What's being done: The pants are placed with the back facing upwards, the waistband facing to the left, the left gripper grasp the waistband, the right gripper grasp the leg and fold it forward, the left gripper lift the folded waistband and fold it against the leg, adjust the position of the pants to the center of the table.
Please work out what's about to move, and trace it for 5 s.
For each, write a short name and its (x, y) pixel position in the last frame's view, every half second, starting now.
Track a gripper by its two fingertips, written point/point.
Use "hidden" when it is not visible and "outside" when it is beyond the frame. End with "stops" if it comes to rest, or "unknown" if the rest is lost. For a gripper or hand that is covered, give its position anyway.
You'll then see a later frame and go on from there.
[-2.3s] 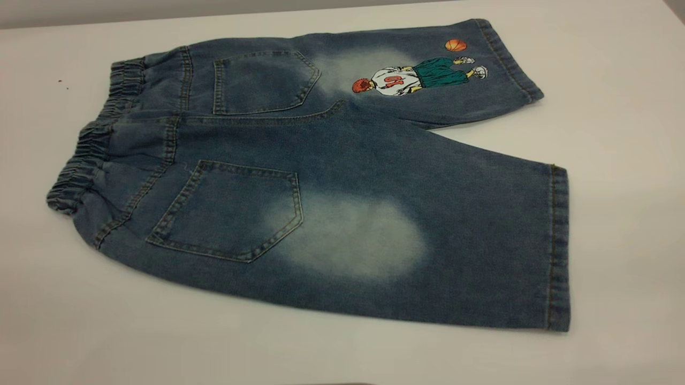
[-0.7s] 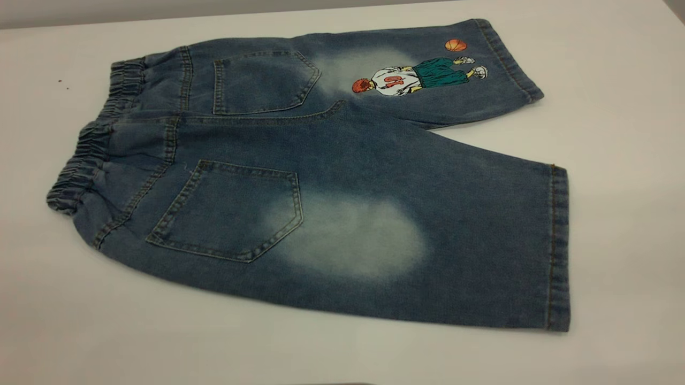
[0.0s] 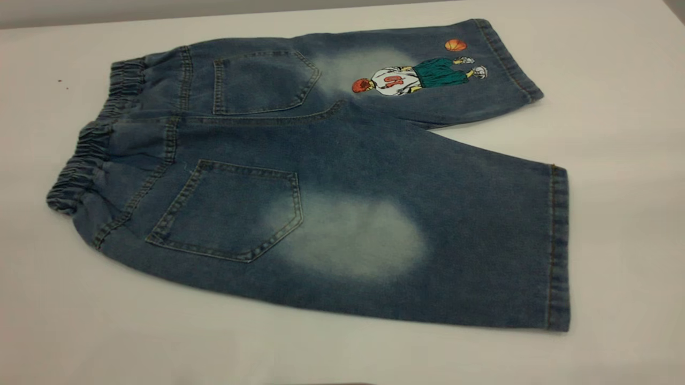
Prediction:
robot's left gripper: outside outside outside/(4, 123) (20, 196)/(77, 178) (56, 226)/(107, 205) (62, 214)/(105, 197) (70, 211)/(112, 195) (91, 192)/(100, 188) (94, 167)/(103, 165) (100, 165)/(108, 164) (100, 165)/(108, 164)
robot's right gripper: outside outside (612, 94)/(651, 114) (563, 93)/(603, 108) (563, 93)/(603, 107) (563, 92)/(603, 107) (565, 89)/(605, 104) (556, 115)/(596, 131) (515, 273)/(557, 284) (520, 332)/(564, 342) (477, 300)/(513, 314)

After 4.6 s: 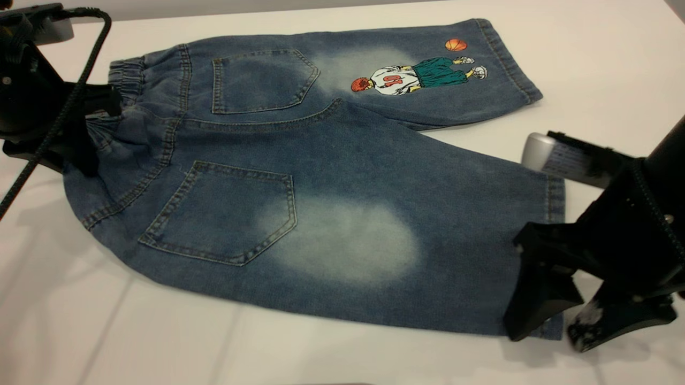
blue denim pants: (316, 176) (311, 173) (306, 169) (292, 163) (276, 148) (284, 119) (297, 101) (301, 98) (298, 94) stops
robot's left gripper: (100, 165)/(108, 163) (100, 167)/(108, 165) (100, 167)/(108, 165) (93, 171)/(102, 170) (60, 101)/(69, 100) (40, 40)/(49, 36) (97, 85)/(104, 80) (136, 79)/(139, 73) (101, 72)/(103, 65) (104, 90)/(106, 83) (107, 93)/(109, 85)
robot's right gripper: (511, 336)/(555, 347) (479, 291)/(509, 303) (486, 276)/(488, 277) (473, 232)/(474, 233) (468, 169)/(470, 170) (441, 12)/(443, 14) outside outside (448, 4)/(449, 6) (454, 30)/(455, 32) (456, 20)/(457, 21)

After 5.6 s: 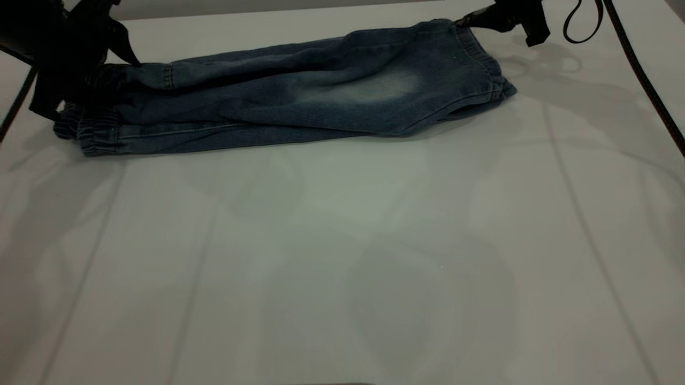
blue denim pants: (292, 90) (290, 88) (287, 87) (287, 87) (288, 86) (291, 85) (293, 84) (298, 84) (301, 83) (302, 83) (308, 81)
robot's left gripper: (95, 101)/(112, 69) (95, 78)/(124, 55) (112, 79)/(138, 53) (76, 20)/outside (18, 110)/(46, 82) (74, 146)/(99, 118) (84, 158)/(112, 129) (97, 161)/(123, 129) (104, 184)/(132, 150) (101, 170)/(128, 137) (112, 173)/(134, 138)
robot's right gripper: (449, 0)/(461, 23) (436, 11)/(456, 41) (436, 14)/(456, 44) (432, 24)/(452, 52) (413, 36)/(436, 62) stops

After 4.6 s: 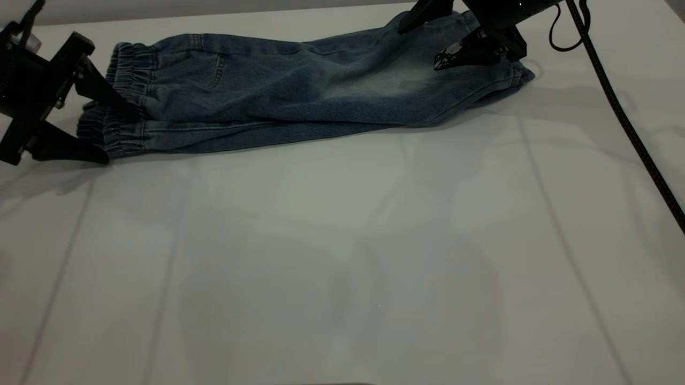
blue denim pants: (303, 82) (311, 81) (320, 78) (318, 75) (300, 82) (315, 83) (337, 85) (359, 88) (364, 89) (369, 91) (369, 92)
robot's left gripper: (100, 167)/(126, 134) (119, 169)/(137, 139) (128, 152)/(132, 146) (93, 42)/(98, 37) outside outside (328, 6)/(335, 3) (393, 56)/(406, 52) (333, 10)/outside outside outside
robot's right gripper: (409, 37)/(432, 62) (409, 37)/(431, 62) (375, 30)/(398, 55) (290, 42)/(322, 56) (234, 105)/(267, 114) outside outside outside outside outside (372, 86)/(402, 70)

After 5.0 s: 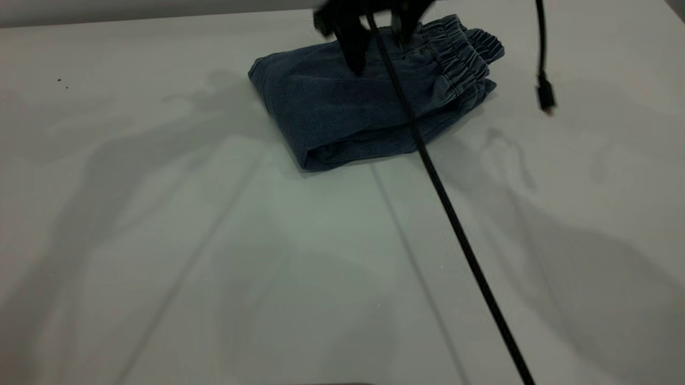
blue denim pants: (369, 91) (365, 107) (341, 129) stops
robot's right gripper: (369, 78)/(399, 62) (367, 134)/(400, 124) (327, 141)/(365, 143) outside outside outside outside outside stops

